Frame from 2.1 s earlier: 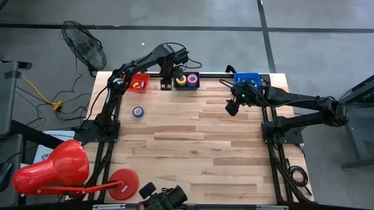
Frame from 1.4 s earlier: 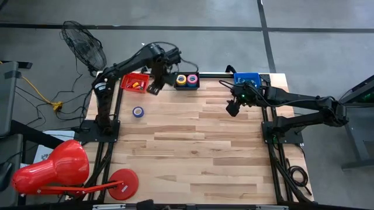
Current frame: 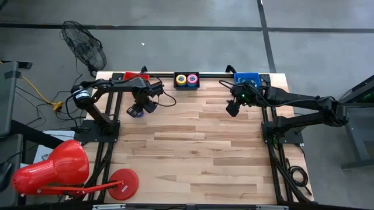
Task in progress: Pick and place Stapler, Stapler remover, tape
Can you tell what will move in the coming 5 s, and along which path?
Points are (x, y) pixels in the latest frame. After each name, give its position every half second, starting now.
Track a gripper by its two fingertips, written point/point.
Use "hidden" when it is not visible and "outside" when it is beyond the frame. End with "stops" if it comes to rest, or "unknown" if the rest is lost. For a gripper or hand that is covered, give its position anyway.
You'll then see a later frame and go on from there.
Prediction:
blue tape roll: (138, 112) (139, 111) (140, 111) (168, 89) (182, 79) hidden hidden hidden hidden hidden hidden
robot's left gripper: (143, 106)/(139, 110) (144, 107)/(140, 110) (144, 108)/(143, 108) (169, 84)/(169, 86) (180, 71)/(180, 73) (183, 71)/(184, 71) (187, 70)/(188, 71) (183, 74)/(184, 75) stops

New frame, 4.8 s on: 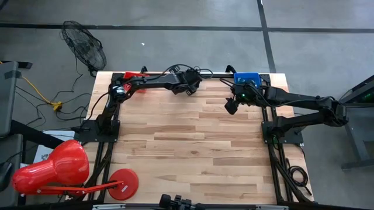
robot's left gripper: (183, 75)/(184, 76) (183, 76)/(184, 77) (183, 76)/(184, 78) (183, 76)/(186, 81) (185, 76)/(188, 83) (186, 73)/(189, 81) (186, 70)/(191, 76) (187, 76)/(187, 76) (185, 80)/(185, 80) (185, 76)/(185, 76) (187, 77)/(187, 77)
robot's right gripper: (226, 98)/(232, 92) (226, 98)/(233, 92) (226, 99)/(232, 92) (226, 100)/(232, 93) (227, 100)/(233, 93) (227, 100)/(233, 93) (227, 100)/(233, 93) (227, 99)/(233, 92) (227, 99)/(233, 92) (226, 103)/(231, 95) (232, 105)/(236, 98)

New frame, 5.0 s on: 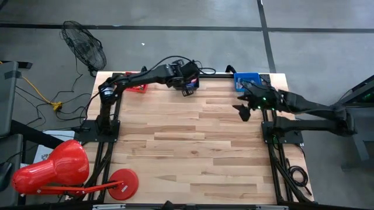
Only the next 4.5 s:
robot's left gripper: (187, 77)/(187, 77) (205, 97)/(205, 97) (196, 101)/(196, 101) (172, 100)/(172, 100) (156, 101)/(156, 101) (153, 106)/(153, 106) (147, 107)/(147, 107) stops
robot's right gripper: (232, 105)/(236, 98) (236, 110)/(240, 103) (236, 111)/(240, 105) (237, 111)/(240, 105) (236, 111)/(240, 105) (237, 112)/(240, 106) (245, 107)/(246, 100) (239, 110)/(237, 102) (234, 113)/(234, 105) (233, 114)/(234, 107)

